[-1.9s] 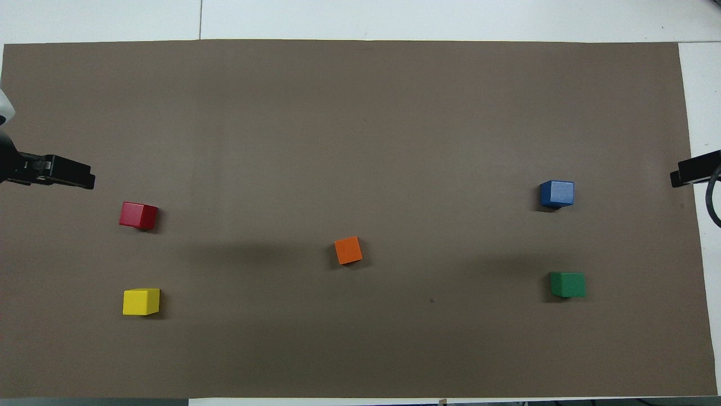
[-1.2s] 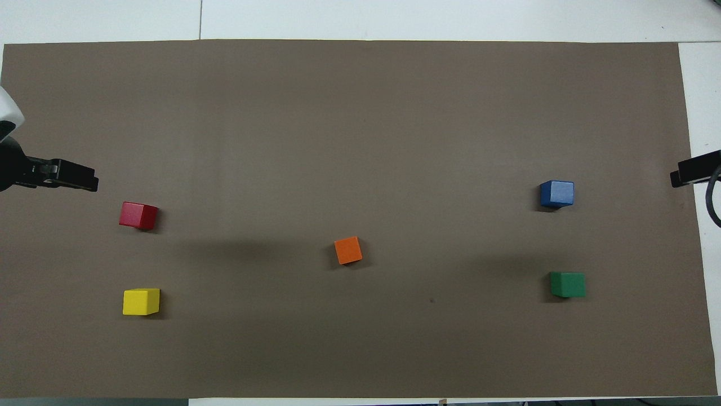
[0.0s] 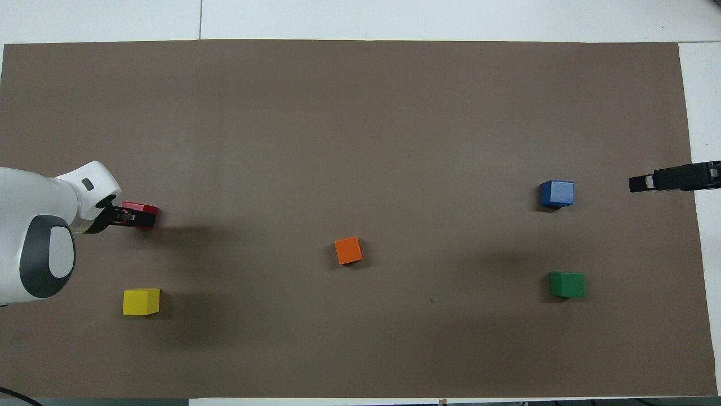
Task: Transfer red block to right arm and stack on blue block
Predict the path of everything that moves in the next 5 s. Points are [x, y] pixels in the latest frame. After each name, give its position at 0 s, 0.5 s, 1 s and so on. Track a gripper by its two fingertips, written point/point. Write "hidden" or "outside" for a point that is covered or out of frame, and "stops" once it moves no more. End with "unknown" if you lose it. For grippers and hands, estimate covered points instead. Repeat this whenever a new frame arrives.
red block: [139, 215] [139, 215] [139, 215] [139, 199] [186, 186] [229, 171] [276, 165] [305, 168] [321, 172] [325, 173] [320, 170]
robot's left gripper: [149, 219]/[107, 215] [152, 218]/[113, 213] [147, 215]/[124, 213] [140, 192]/[117, 201] [194, 177]/[178, 201] [233, 151]/[224, 186] [280, 145]/[274, 182] [312, 151]/[307, 188] [323, 153]/[319, 190] [328, 155]/[324, 192] [322, 151]/[318, 188]
robot's right gripper: [665, 183]/[632, 184] [605, 195]/[599, 196] [552, 213]/[564, 211] [492, 210]/[522, 207] [439, 201]/[480, 196] [399, 202]/[450, 195] [372, 192]/[417, 184] [340, 184]/[377, 179] [314, 169]/[350, 166] [300, 165]/[336, 162] [301, 161]/[325, 157]

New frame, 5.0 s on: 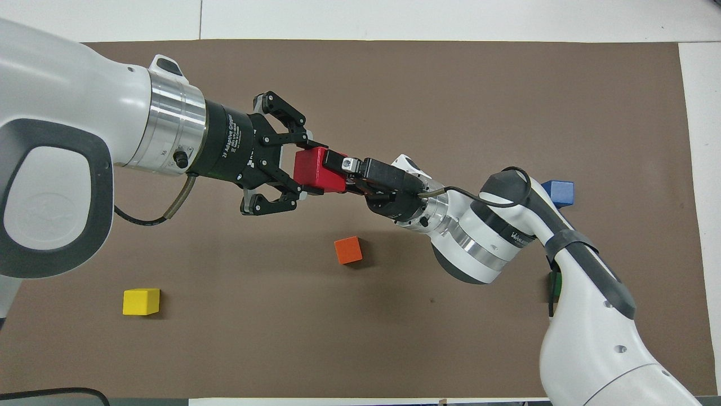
red block: [320, 170] [320, 170] [318, 166] [350, 151] [392, 140] [429, 164] [476, 202] [511, 221] [569, 222] [619, 221] [602, 206]
robot's left gripper: [322, 151]/[318, 188] [321, 150]/[318, 188] [324, 135]/[317, 202] [313, 136]/[305, 203] [234, 142]/[209, 196] [153, 140]/[107, 174] [110, 155]/[53, 168] [100, 168]/[42, 174] stops
robot's right gripper: [301, 161]/[325, 157] [302, 161]/[324, 156] [301, 158]/[322, 152] [330, 144]/[353, 137] [372, 135]/[391, 120] [410, 163]/[420, 147] [466, 201]/[461, 190] [505, 217]/[488, 213] [574, 213]/[546, 213] [630, 211]/[595, 213] [617, 191]/[585, 190]

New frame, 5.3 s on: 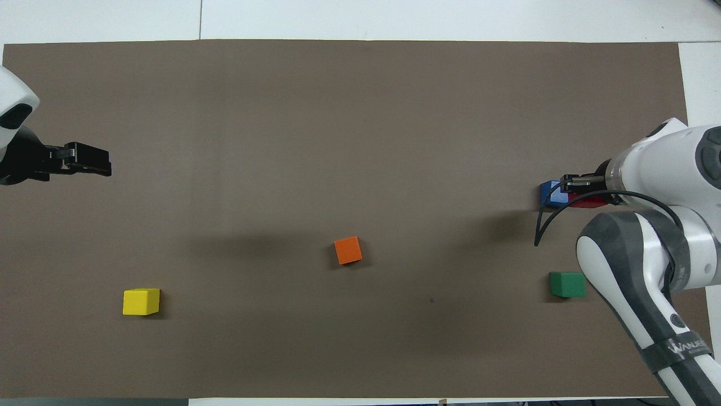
red block: [588, 195] [580, 194] [574, 191] stops
robot's left gripper: [104, 168]/[45, 173] [109, 175]/[51, 180] [118, 180]/[60, 183] [119, 180]/[61, 183] [113, 180]/[55, 184] stops
robot's right gripper: [599, 186]/[569, 186] [590, 187]/[562, 187] [585, 184]/[558, 184] [581, 183]/[554, 183] [578, 181]/[552, 182] [580, 182]/[554, 183] [581, 183]/[554, 182] [586, 183]/[551, 182] [593, 180]/[549, 179] [623, 162]/[573, 160] [673, 162]/[613, 163]

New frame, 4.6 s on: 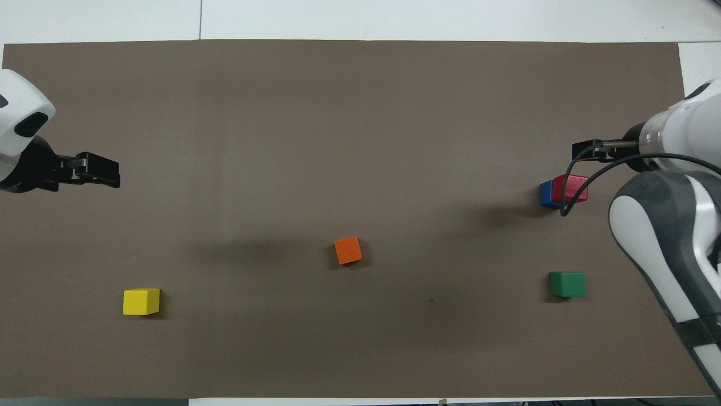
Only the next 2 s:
robot's right gripper: [629, 156]/[578, 155] [684, 168]/[623, 170] outside/[670, 203] outside/[678, 195] outside/[680, 194]

